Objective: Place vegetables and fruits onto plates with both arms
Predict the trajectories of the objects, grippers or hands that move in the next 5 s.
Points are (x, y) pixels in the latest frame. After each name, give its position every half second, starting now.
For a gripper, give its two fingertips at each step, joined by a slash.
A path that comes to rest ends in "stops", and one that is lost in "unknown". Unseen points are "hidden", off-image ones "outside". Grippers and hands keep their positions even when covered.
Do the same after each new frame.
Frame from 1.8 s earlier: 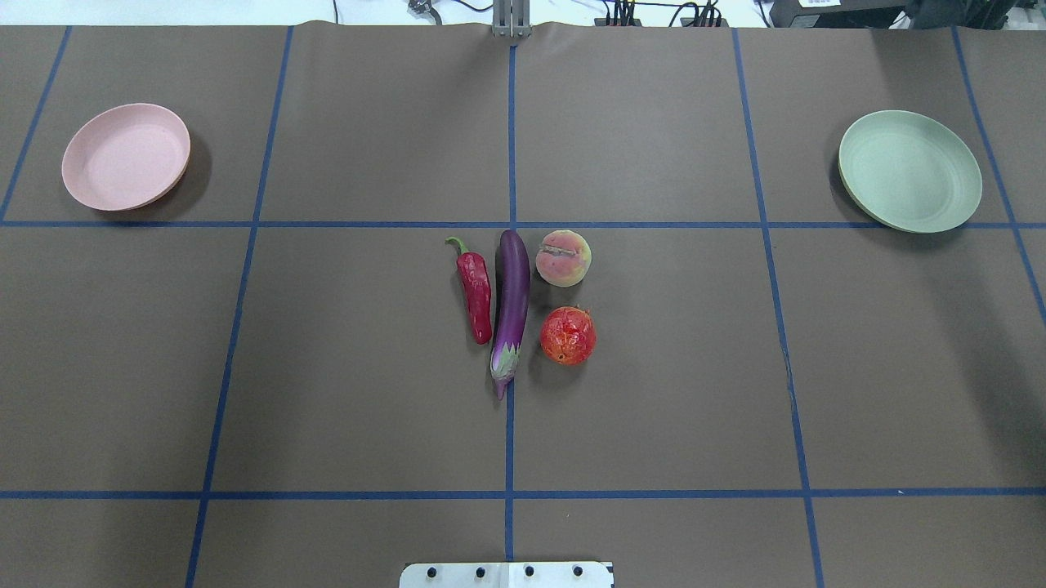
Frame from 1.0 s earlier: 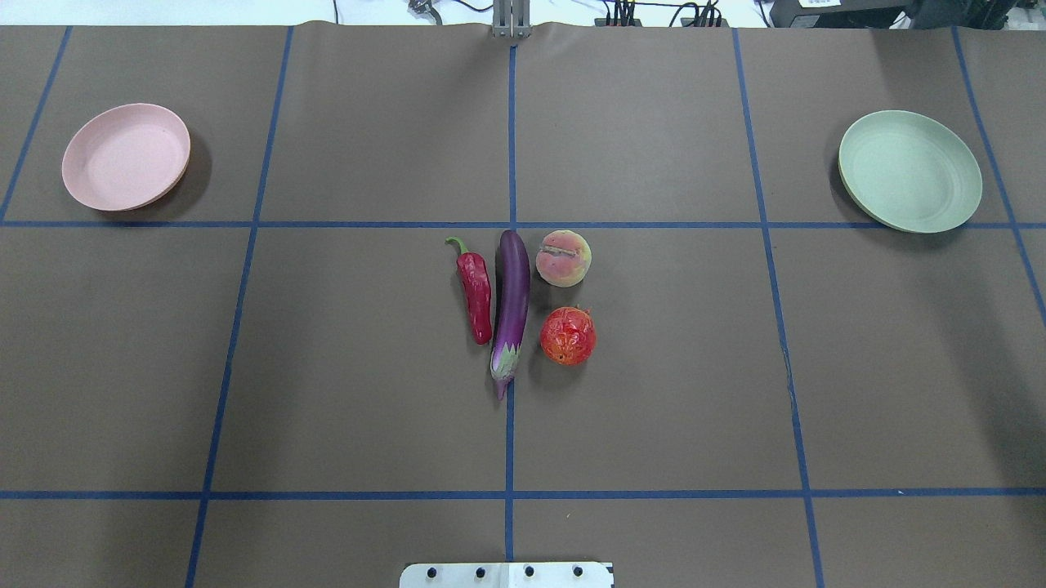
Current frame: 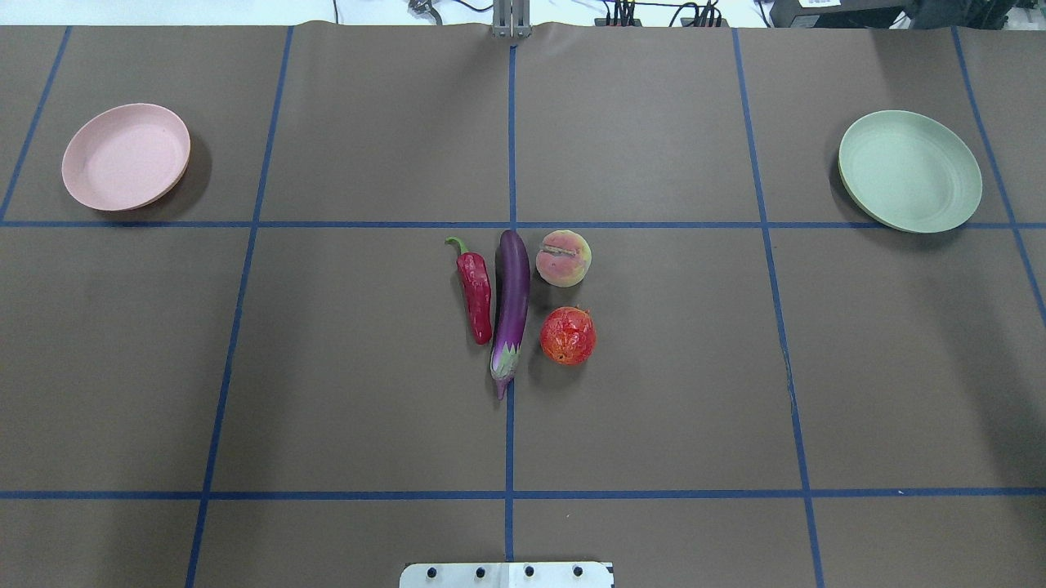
red chili pepper: (474, 292) (474, 292) (474, 292) (474, 292) (474, 292) (472, 292) (468, 284) (365, 258) (177, 172) (150, 150) (141, 136)
robot's left gripper: outside outside (133, 277)/(198, 255) (317, 281)/(379, 260) (419, 297)/(477, 279) (449, 310)/(497, 296) (464, 297)/(482, 292) (373, 263)/(392, 256) (180, 181)/(199, 173) (113, 142)/(131, 135) (91, 139)/(139, 119)
robot's right gripper: outside outside outside (977, 271)/(1022, 277) (941, 277)/(987, 287) (922, 284)/(969, 297) (917, 286)/(964, 298) (845, 266)/(895, 280) (696, 262)/(750, 280) (596, 261)/(649, 282) (554, 246)/(606, 271)

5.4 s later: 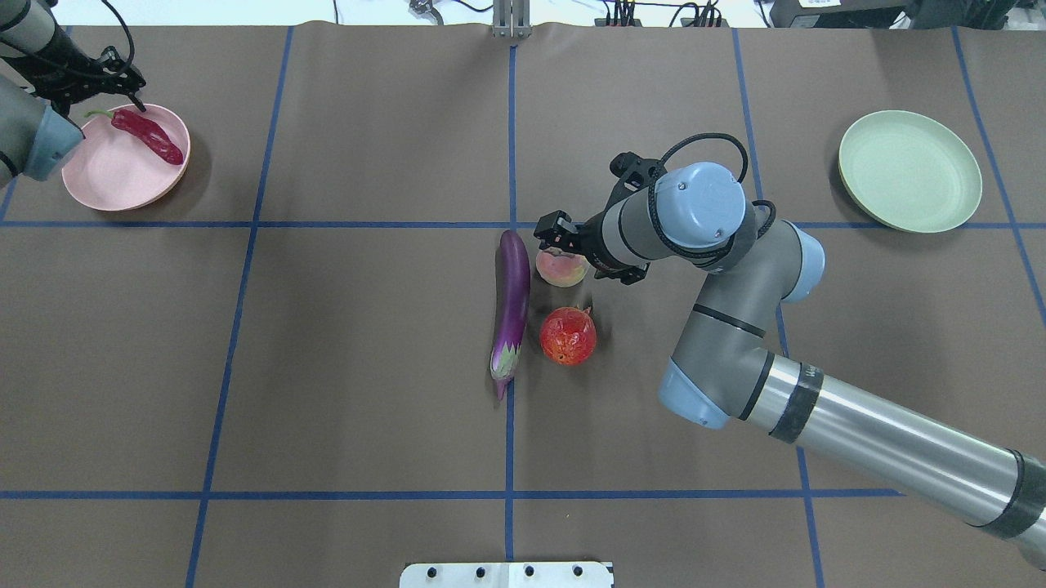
purple eggplant: (510, 309) (510, 309) (510, 309) (510, 309) (510, 309) (510, 309) (510, 309) (515, 309) (524, 284) (417, 216) (247, 141)
pink-yellow peach: (562, 258) (557, 256) (636, 196) (716, 135) (794, 102) (870, 130) (946, 159) (960, 168) stops
red pomegranate: (567, 335) (567, 335) (567, 335) (567, 335) (567, 335) (567, 335) (567, 335) (567, 335) (590, 332) (575, 332) (574, 332)
robot's left gripper: (87, 136)/(144, 111) (125, 122)/(178, 89) (265, 183)/(318, 146) (396, 271)/(450, 238) (468, 302)/(522, 276) (485, 306)/(538, 280) (485, 308)/(537, 284) (496, 314)/(540, 294) (509, 281)/(532, 270) (402, 211)/(424, 196) (222, 132)/(240, 114)
robot's right gripper: (545, 247)/(595, 273) (537, 242)/(584, 270) (543, 232)/(580, 257) (631, 132)/(667, 163) (799, 78)/(840, 100) (892, 116)/(938, 128) (928, 152)/(976, 162) (938, 156)/(999, 167) (929, 128)/(989, 141) (891, 130)/(946, 146) (768, 178)/(821, 200)

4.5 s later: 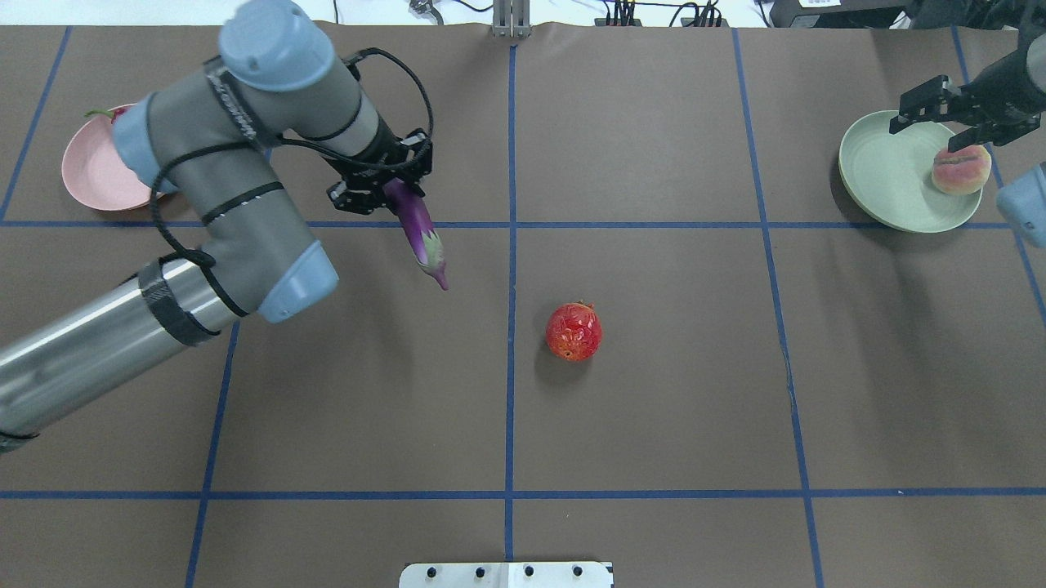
purple eggplant: (409, 211) (234, 135) (145, 121) (123, 136) stops
red pomegranate: (574, 332) (574, 332) (574, 332) (574, 332) (574, 332) (574, 332) (574, 332) (581, 321) (606, 285) (631, 248) (713, 198)
robot's left gripper: (389, 205)/(412, 190) (212, 129)/(230, 112) (127, 128)/(144, 111) (104, 153)/(125, 133) (114, 147)/(156, 106) (136, 134)/(174, 88) (142, 133)/(179, 85) (146, 134)/(183, 86) (153, 136)/(190, 88) (161, 138)/(198, 90) (170, 153)/(210, 105)
robot's right gripper: (885, 132)/(940, 149) (759, 183)/(813, 205) (671, 242)/(725, 268) (644, 267)/(699, 293) (618, 302)/(673, 326) (570, 323)/(623, 352) (552, 320)/(600, 357) (550, 321)/(597, 358) (554, 321)/(593, 352) (582, 272)/(617, 305) (694, 167)/(735, 197)

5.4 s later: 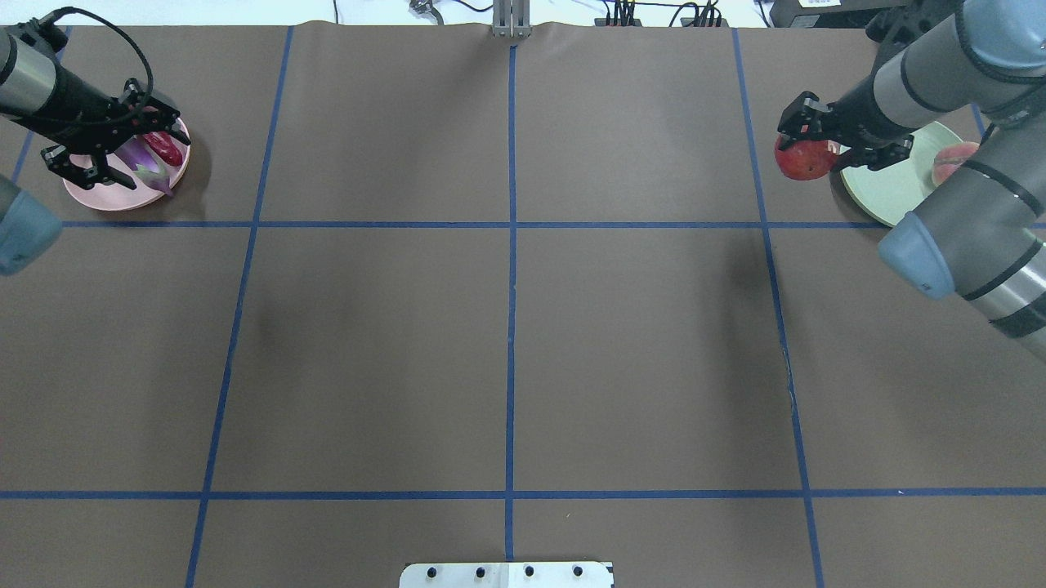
red pomegranate: (804, 154) (918, 165) (922, 176) (907, 182) (881, 179) (873, 167) stops
robot's left gripper: (135, 185)/(185, 146) (22, 223)/(82, 206) outside/(30, 219) outside/(15, 229) outside outside outside outside outside outside outside
robot's right gripper: (784, 148)/(831, 167) (895, 167)/(945, 171) (911, 187)/(958, 187) (897, 180)/(956, 180) (943, 183)/(1002, 186) outside outside outside outside outside outside

